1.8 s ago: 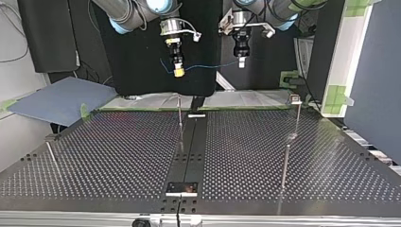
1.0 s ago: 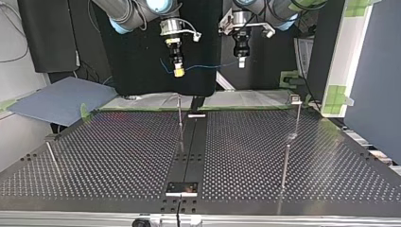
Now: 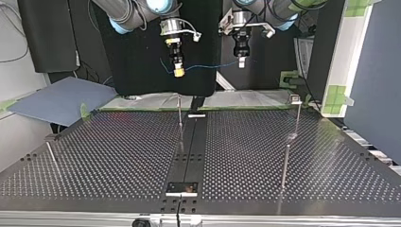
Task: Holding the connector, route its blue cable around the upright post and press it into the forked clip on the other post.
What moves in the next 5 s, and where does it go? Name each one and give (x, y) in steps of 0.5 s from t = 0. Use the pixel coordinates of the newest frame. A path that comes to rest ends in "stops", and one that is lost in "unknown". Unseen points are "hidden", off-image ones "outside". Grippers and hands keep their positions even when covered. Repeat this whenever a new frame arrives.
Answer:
thin blue cable: (210, 67) (210, 67) (210, 67) (210, 67) (211, 66) (212, 64) (212, 63) (213, 63) (212, 67) (211, 85) (219, 94)
robot's left gripper: (242, 65) (242, 65) (242, 65) (242, 65) (242, 65) (242, 65) (242, 67) (242, 68) (244, 72) (244, 84) (252, 98)
robot's right gripper: (179, 72) (179, 72) (179, 72) (179, 72) (179, 72) (183, 65) (183, 65) (183, 65) (179, 69) (172, 88) (180, 103)

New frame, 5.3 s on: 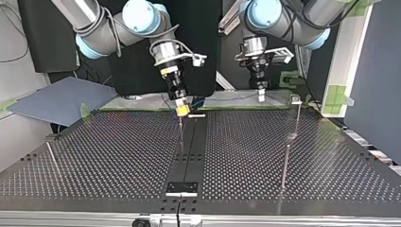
thin blue cable: (224, 100) (242, 110) (257, 121) (266, 141) (267, 155) (263, 160) (258, 159) (257, 157) (256, 153) (253, 154) (248, 155)
robot's left gripper: (262, 99) (288, 113) (322, 133) (344, 155) (346, 181) (327, 188) (313, 173) (305, 165) (302, 158) (294, 164) (294, 166)
robot's right gripper: (183, 109) (189, 117) (188, 120) (186, 131) (193, 139) (191, 142) (192, 139) (195, 135) (195, 131) (192, 128) (182, 129)

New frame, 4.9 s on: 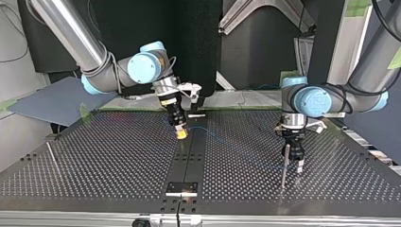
thin blue cable: (249, 157) (246, 148) (244, 144) (239, 139) (236, 127) (232, 118) (228, 113) (232, 109) (239, 107) (242, 108) (244, 108)
robot's left gripper: (294, 167) (291, 162) (290, 161) (290, 161) (290, 161) (291, 161) (291, 161) (291, 160) (291, 160) (293, 159) (294, 157)
robot's right gripper: (182, 131) (182, 121) (176, 111) (164, 98) (159, 81) (152, 64) (148, 56) (148, 59) (144, 73) (141, 86) (146, 84)

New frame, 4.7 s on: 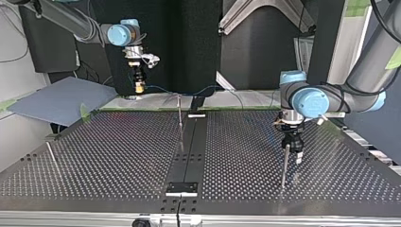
robot's left gripper: (294, 157) (294, 157) (295, 157) (296, 154) (304, 141) (318, 140) (331, 157) (341, 169) (300, 144) (298, 134) (304, 130)
robot's right gripper: (141, 88) (151, 79) stops

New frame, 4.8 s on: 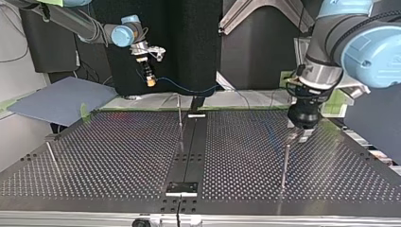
robot's left gripper: (299, 132) (310, 127) (314, 126) (304, 128) (281, 117) (259, 106) (263, 118) (265, 128) (270, 137) (274, 143) (278, 152)

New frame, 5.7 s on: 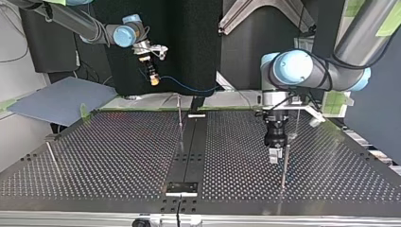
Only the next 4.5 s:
robot's left gripper: (277, 158) (266, 148) (259, 142) (257, 133) (254, 127) (253, 126) (253, 120) (255, 115) (254, 110) (245, 104)

